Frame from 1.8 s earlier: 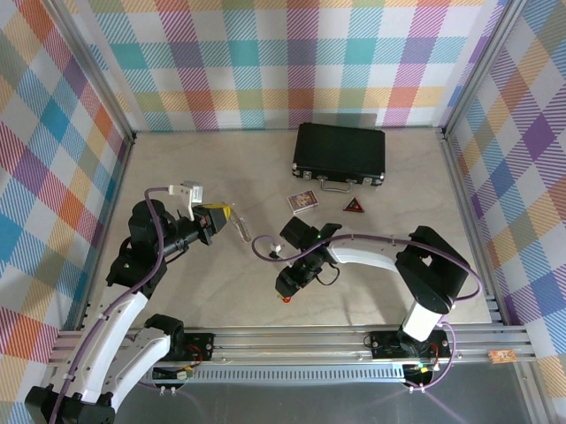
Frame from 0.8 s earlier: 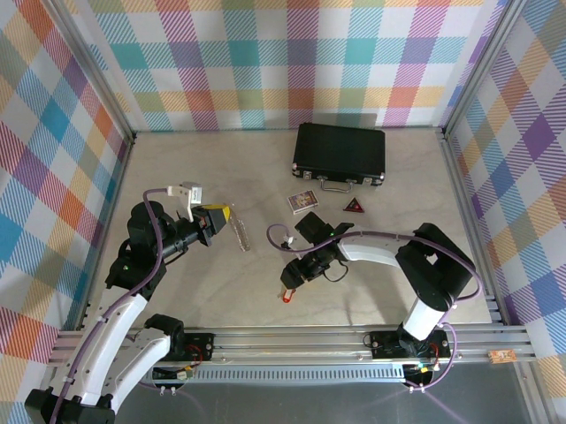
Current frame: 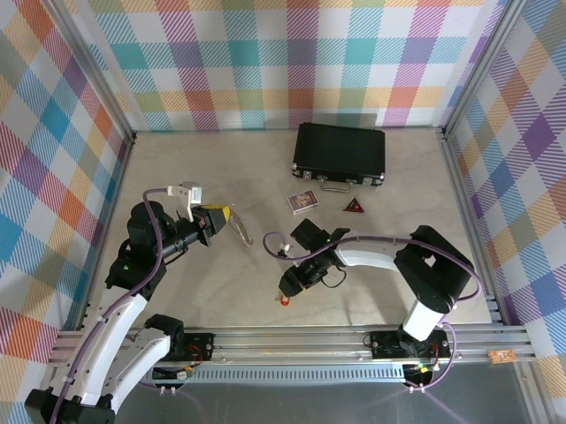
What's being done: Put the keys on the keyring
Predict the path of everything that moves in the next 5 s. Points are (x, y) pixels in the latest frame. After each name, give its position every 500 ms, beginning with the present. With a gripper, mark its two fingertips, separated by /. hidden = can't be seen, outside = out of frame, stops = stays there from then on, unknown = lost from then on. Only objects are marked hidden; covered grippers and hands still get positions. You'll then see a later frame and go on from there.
robot's right gripper: (283, 294)/(293, 288) (281, 298)/(290, 292) (286, 295)/(296, 284) (290, 296)/(296, 281) (289, 298)/(290, 287) (288, 293)/(289, 291) (285, 296)/(286, 289) (283, 293)/(283, 291) (283, 296)/(283, 290) (279, 290)/(280, 284) (280, 288)/(281, 284)

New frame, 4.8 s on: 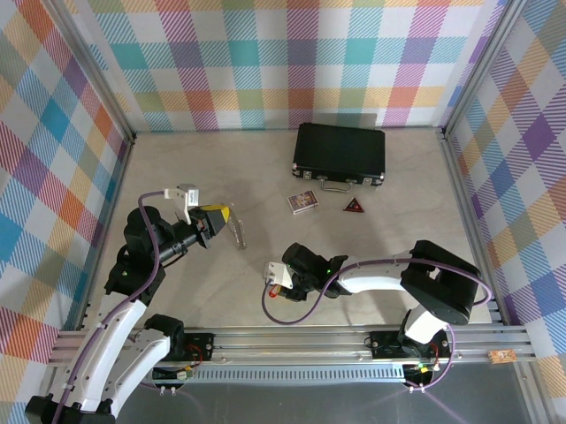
key with red tag: (276, 291) (278, 290) (279, 289) (287, 291) stops
robot's right gripper: (279, 289)/(280, 284) (282, 285)/(282, 285) (285, 284)/(285, 284) (295, 289)/(295, 289) (299, 294)/(299, 294) (294, 295)/(300, 288) (302, 291)/(311, 286) (298, 290)/(306, 287) (297, 294)/(304, 290) stops

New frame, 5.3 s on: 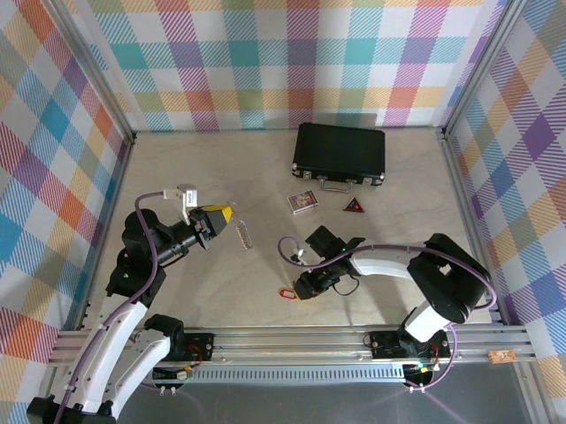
large metal keyring: (241, 226) (241, 226) (240, 228) (241, 227) (262, 241) (273, 260) (275, 275) (274, 262) (272, 261) (275, 272) (275, 271)
key with red tag: (290, 292) (290, 291) (289, 294) (288, 296) (289, 277) (292, 267) (293, 264) (284, 261) (281, 260) stops
robot's left gripper: (229, 208)/(229, 208) (229, 208)/(229, 208) (229, 208)/(229, 208) (231, 208)/(232, 209) (252, 216)/(253, 217) (264, 234)/(264, 234) (270, 254)/(270, 254) stops
robot's right gripper: (297, 297)/(300, 295) (298, 297)/(299, 296) (294, 295)/(294, 295) (291, 290)/(291, 290) (291, 275)/(291, 275) (299, 261)/(299, 261) (297, 261)/(297, 261) (287, 258)/(287, 258) (284, 255)/(284, 255) stops

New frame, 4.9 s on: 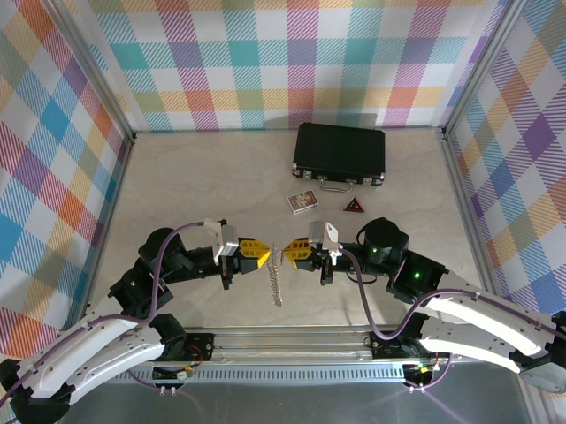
large metal keyring: (275, 274) (274, 261) (274, 261) (273, 261) (273, 267) (274, 270) (274, 267) (273, 265) (274, 271) (273, 268) (271, 264)

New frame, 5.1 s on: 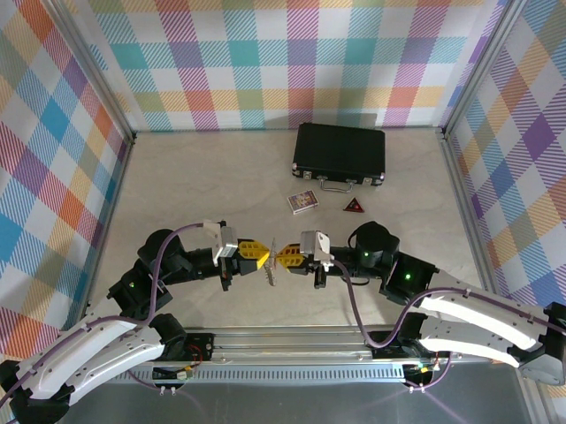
large metal keyring: (271, 263) (272, 269) (272, 273) (271, 273) (270, 273) (270, 273) (267, 274) (268, 274) (275, 275) stops
key with red tag: (274, 261) (273, 264) (273, 264) (273, 266) (272, 268) (272, 270) (269, 274) (270, 275) (275, 274) stops
robot's left gripper: (268, 252)/(269, 252) (269, 252)/(269, 252) (268, 252)/(268, 252) (266, 250)/(266, 251) (265, 252)/(265, 253) (266, 255)/(266, 256) (267, 255)/(267, 256) (267, 256)/(267, 257) (267, 248)/(270, 257) (269, 252)/(271, 261) (271, 258)/(272, 265)
robot's right gripper: (277, 259)/(277, 259) (276, 266)/(276, 260) (291, 262)/(292, 256) (285, 258)/(287, 249) (279, 261)/(280, 251) (277, 261)/(279, 251) (272, 261)/(273, 253) (272, 259)/(272, 259) (275, 254)/(275, 254) (279, 261)/(279, 261) (278, 263)/(278, 263)

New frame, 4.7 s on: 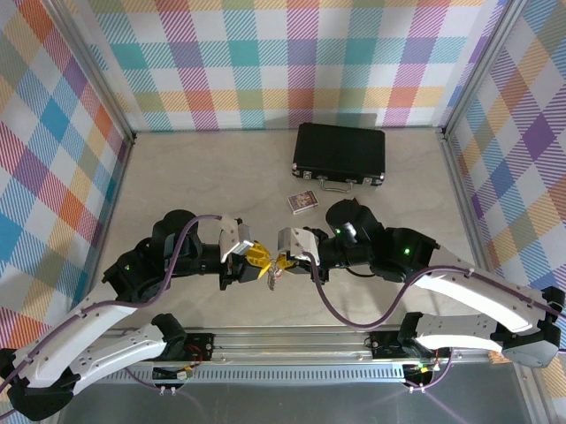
robot's left gripper: (269, 256)/(271, 264) (272, 260)/(272, 264) (272, 262)/(272, 262) (274, 259)/(274, 260) (274, 257)/(274, 258) (273, 254)/(274, 256) (274, 257)/(274, 258) (278, 254)/(278, 255) (272, 251)/(273, 258) (270, 260)/(271, 269) (274, 263)/(274, 266)

